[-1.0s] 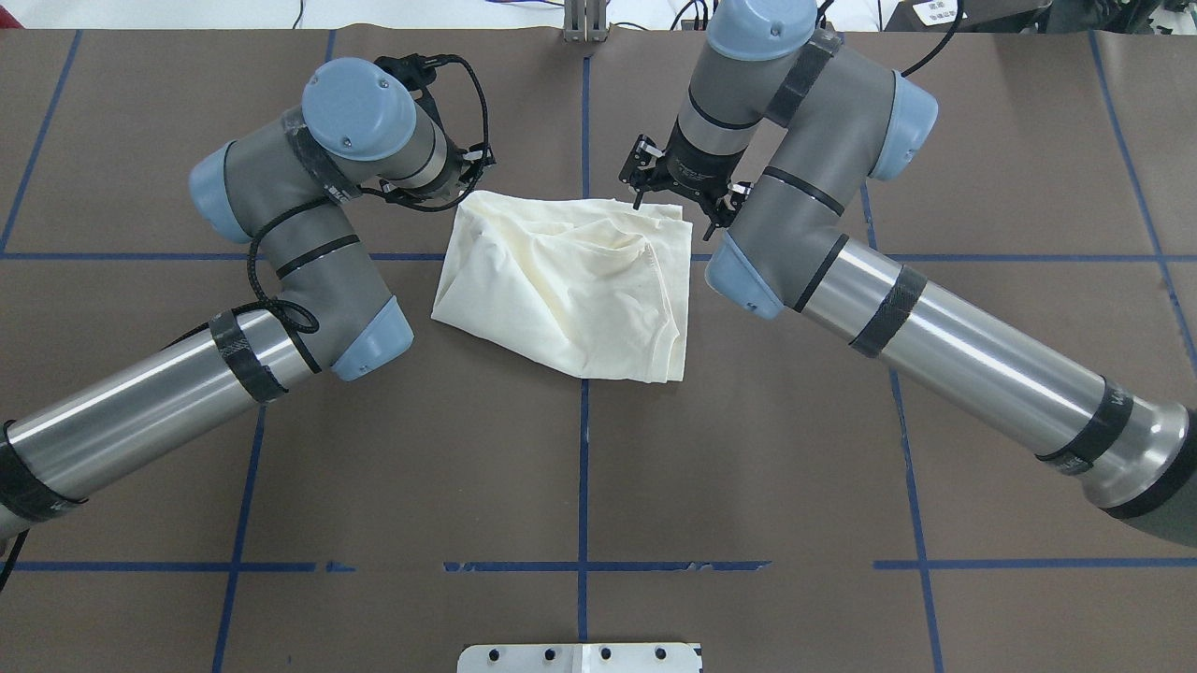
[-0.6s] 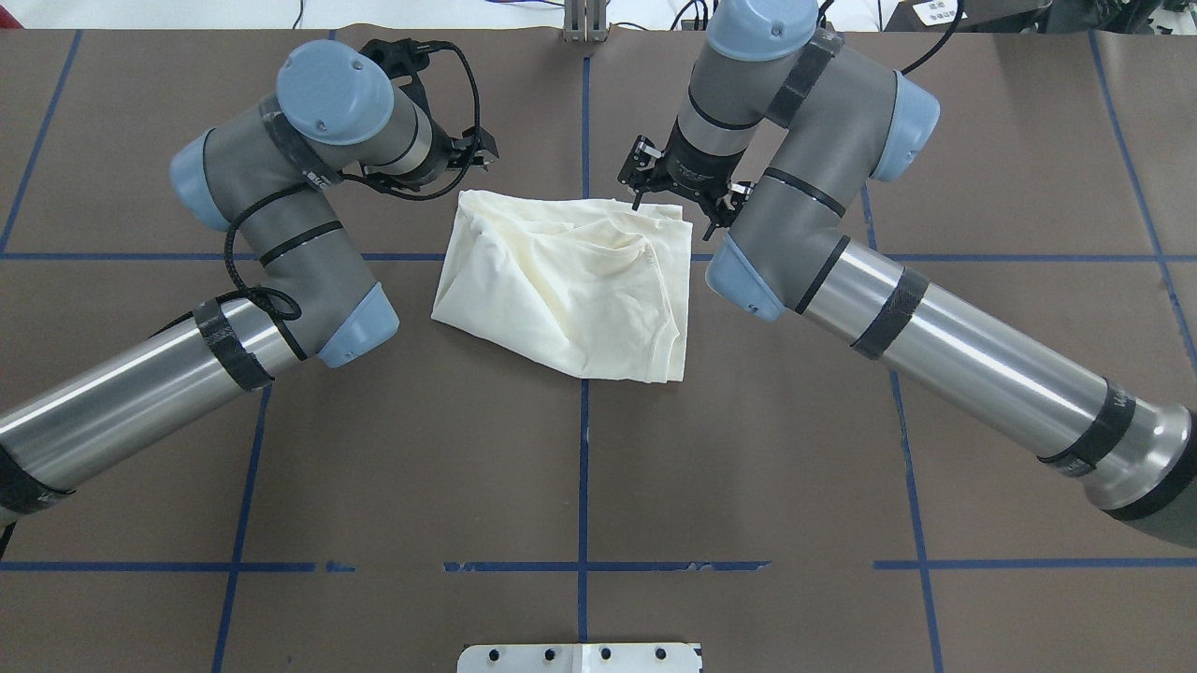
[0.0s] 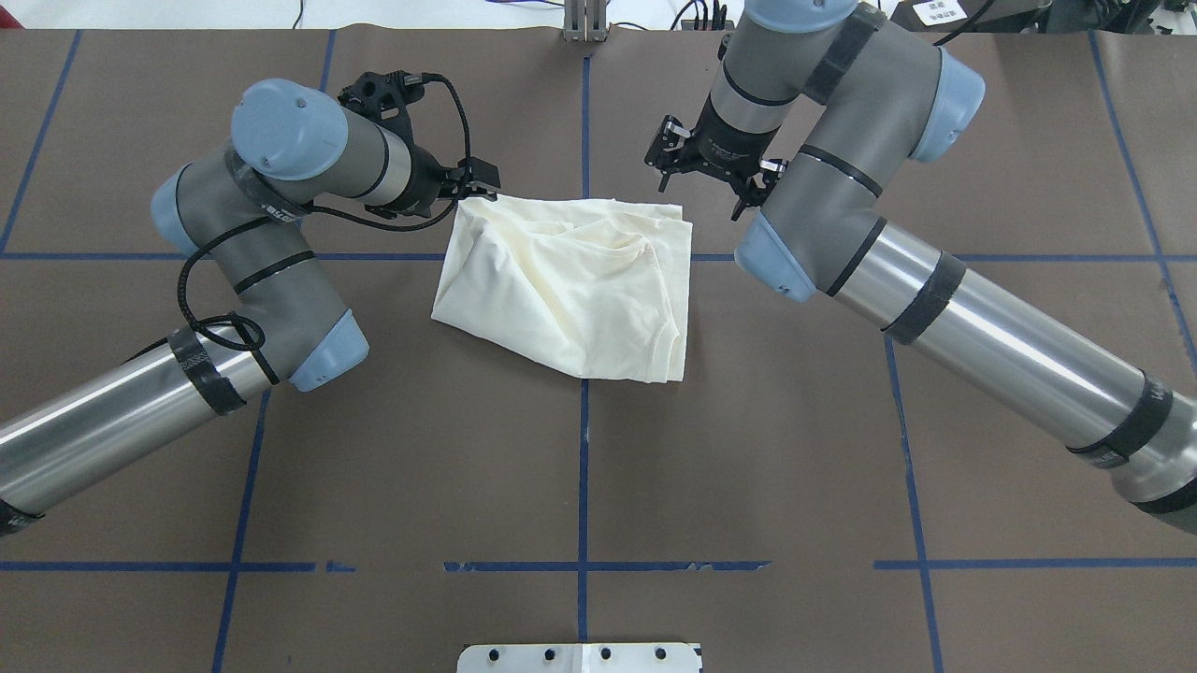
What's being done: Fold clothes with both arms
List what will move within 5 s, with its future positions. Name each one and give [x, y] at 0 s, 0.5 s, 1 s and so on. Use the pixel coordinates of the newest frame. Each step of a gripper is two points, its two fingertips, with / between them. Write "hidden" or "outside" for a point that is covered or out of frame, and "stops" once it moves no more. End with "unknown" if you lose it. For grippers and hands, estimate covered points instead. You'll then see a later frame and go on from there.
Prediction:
folded white cloth: [572, 282] [572, 282] [572, 282] [572, 282] [573, 286] [574, 297] [573, 307] stops
robot's left gripper: [439, 218]/[499, 204] [458, 248]/[514, 239] [471, 265]/[526, 257] [471, 276]/[525, 271] [463, 305]/[516, 300] [480, 361]/[534, 357] [493, 436]/[549, 431] [488, 455]/[545, 447] [398, 384]/[452, 376] [212, 270]/[264, 272] outside/[45, 194]
robot's right gripper: [679, 185]/[747, 209] [723, 170]/[794, 191] [735, 160]/[806, 182] [738, 159]/[809, 181] [743, 155]/[814, 177] [750, 154]/[821, 176] [759, 150]/[830, 171] [768, 147]/[840, 166] [812, 158]/[886, 171] [927, 180]/[1003, 181] [1076, 231]/[1154, 221]

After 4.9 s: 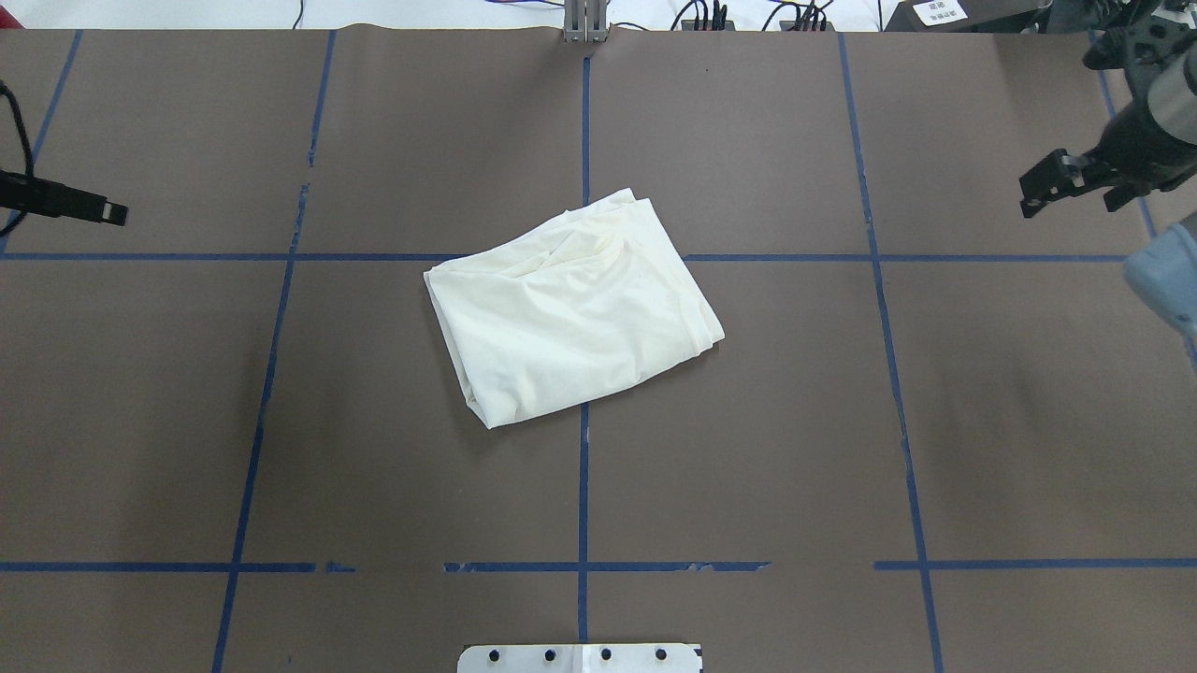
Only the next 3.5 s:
robot's left gripper: [34, 194]/[97, 209] outside outside outside outside stops
robot's right gripper: [1043, 218]/[1121, 210] [1191, 264]/outside outside outside outside outside stops

